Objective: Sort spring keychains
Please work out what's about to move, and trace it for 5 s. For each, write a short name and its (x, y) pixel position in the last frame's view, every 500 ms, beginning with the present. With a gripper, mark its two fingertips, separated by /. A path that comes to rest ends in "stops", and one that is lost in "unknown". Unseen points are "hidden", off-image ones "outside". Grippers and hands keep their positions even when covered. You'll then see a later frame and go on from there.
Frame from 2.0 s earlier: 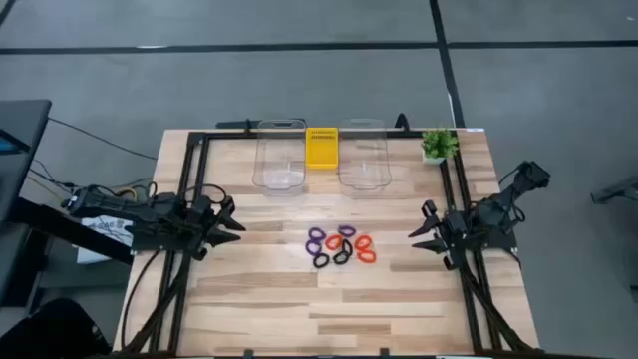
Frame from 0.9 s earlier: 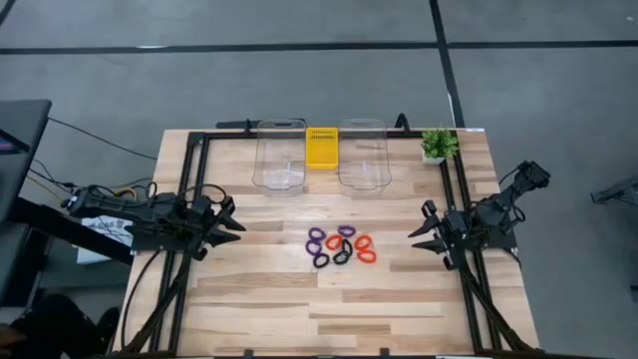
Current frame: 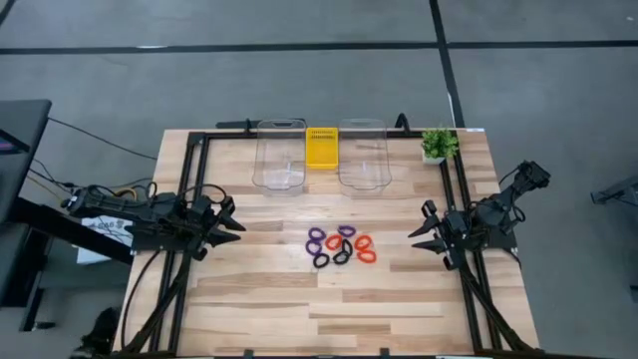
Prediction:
robot's left gripper: (245, 231)/(242, 237) (245, 231)/(242, 237) (245, 230)/(241, 236) (242, 227)/(238, 234) (255, 244)/(251, 251) (277, 218)/(276, 225) (296, 217)/(294, 224) (306, 231)/(304, 238) (302, 239)/(300, 246) (304, 233)/(302, 240) (303, 238)/(301, 245)
robot's right gripper: (412, 245)/(409, 238) (412, 245)/(409, 238) (412, 245)/(409, 238) (412, 245)/(409, 238) (411, 217)/(411, 209) (402, 229)/(401, 221) (388, 240)/(387, 232) (362, 246)/(363, 239) (345, 233)/(346, 226) (350, 237)/(351, 230) (350, 239)/(351, 232)

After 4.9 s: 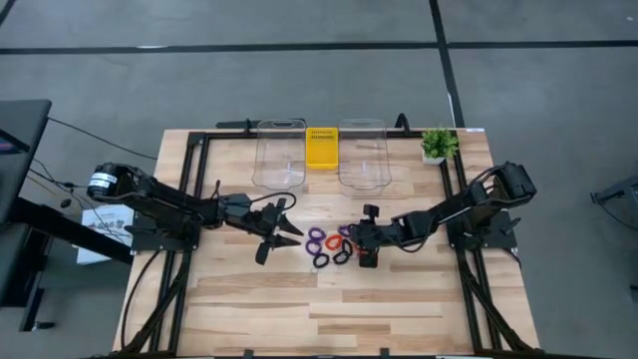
purple spring keychain: (347, 230) (347, 230) (347, 230) (347, 230) (346, 230) (346, 230) (348, 228) (347, 230) (347, 202) (355, 164) (363, 151)
robot's right gripper: (350, 238)/(351, 232) (352, 236)/(352, 229) (352, 236)/(352, 229) (350, 237)/(350, 230) (345, 238)/(345, 233) (347, 237)/(347, 235) (346, 233)/(346, 232) (345, 234)/(345, 233) (339, 210)/(339, 208) (356, 160)/(356, 159) (362, 155)/(363, 154)

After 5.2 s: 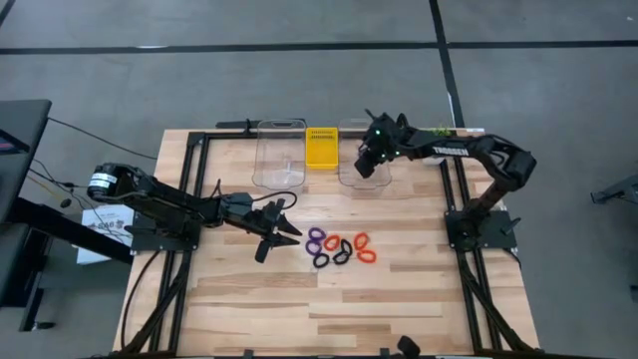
purple spring keychain: (364, 153) hidden hidden hidden hidden (356, 173) stops
robot's left gripper: (302, 236)/(300, 242) (302, 236)/(300, 242) (302, 236)/(300, 242) (302, 236)/(300, 242) (302, 236)/(300, 242) (302, 236)/(300, 242) (302, 232)/(300, 239) (301, 235)/(300, 242) (306, 236)/(305, 243) (312, 243)/(311, 250) (313, 249)/(311, 255)
robot's right gripper: (360, 158)/(361, 158) (357, 159)/(358, 157) (356, 159)/(358, 157) (356, 159)/(358, 158) (356, 162)/(358, 160) (355, 163)/(359, 158) (355, 154)/(358, 149) (361, 178)/(363, 171) (359, 204)/(361, 197) (358, 226)/(359, 218) (359, 227)/(360, 219)

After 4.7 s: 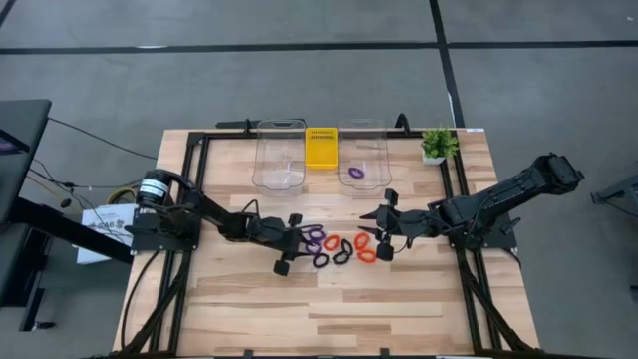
robot's right gripper: (358, 226)/(360, 218) (359, 227)/(360, 219) (359, 227)/(360, 219) (359, 227)/(360, 219) (358, 227)/(360, 219) (358, 227)/(359, 219) (342, 237)/(342, 229) (328, 251)/(327, 242) (322, 257)/(321, 245) (320, 250)/(319, 244) (320, 249)/(320, 248)

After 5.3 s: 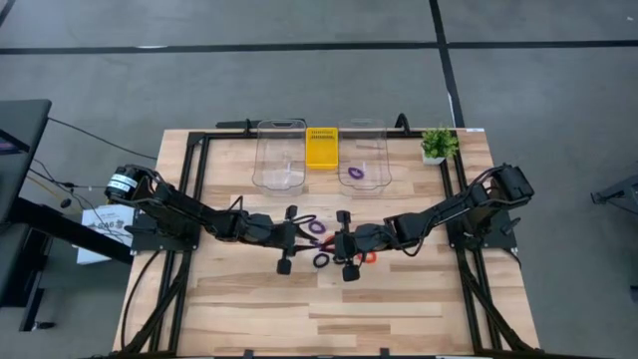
purple spring keychain: (320, 246) (319, 247) (334, 234) (353, 191) (362, 165) (361, 160) (360, 163) (358, 168) stops
robot's left gripper: (318, 241)/(317, 246) (318, 240)/(317, 252) (317, 239)/(315, 254) (317, 239)/(315, 254) (317, 239)/(315, 253) (317, 234)/(316, 248) (317, 234)/(316, 248) (316, 235)/(315, 249) (312, 231)/(311, 244) (311, 223)/(311, 235) (313, 225)/(313, 237)
robot's right gripper: (320, 249)/(320, 248) (320, 248)/(320, 246) (336, 232)/(336, 230) (357, 184)/(358, 182) (364, 159)/(365, 158) (361, 161)/(362, 159) (360, 162)/(362, 159) (359, 161)/(363, 157) (356, 159)/(359, 154) (354, 186)/(356, 179) (352, 200)/(354, 193)

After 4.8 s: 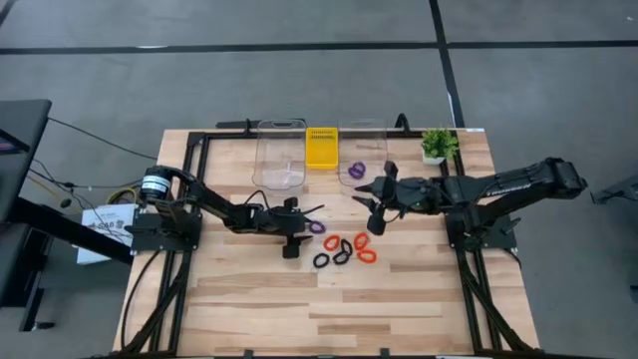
purple spring keychain: (317, 227) (317, 227) (318, 227) (319, 227) (319, 230) (318, 230) (318, 230) (317, 232) (316, 239) (316, 244) (316, 244)
robot's left gripper: (313, 224)/(313, 236) (313, 226)/(313, 237) (315, 227)/(314, 238) (318, 229)/(317, 238) (317, 233)/(317, 237) (317, 234)/(317, 236) (317, 235)/(317, 237) (317, 235)/(317, 237) (318, 244)/(318, 245) stops
robot's right gripper: (353, 197)/(355, 190) (351, 200)/(353, 193) (351, 200)/(353, 194) (351, 209)/(353, 202) (352, 211)/(353, 204) (350, 212)/(351, 205) (335, 222)/(336, 216) (334, 228)/(335, 221) stops

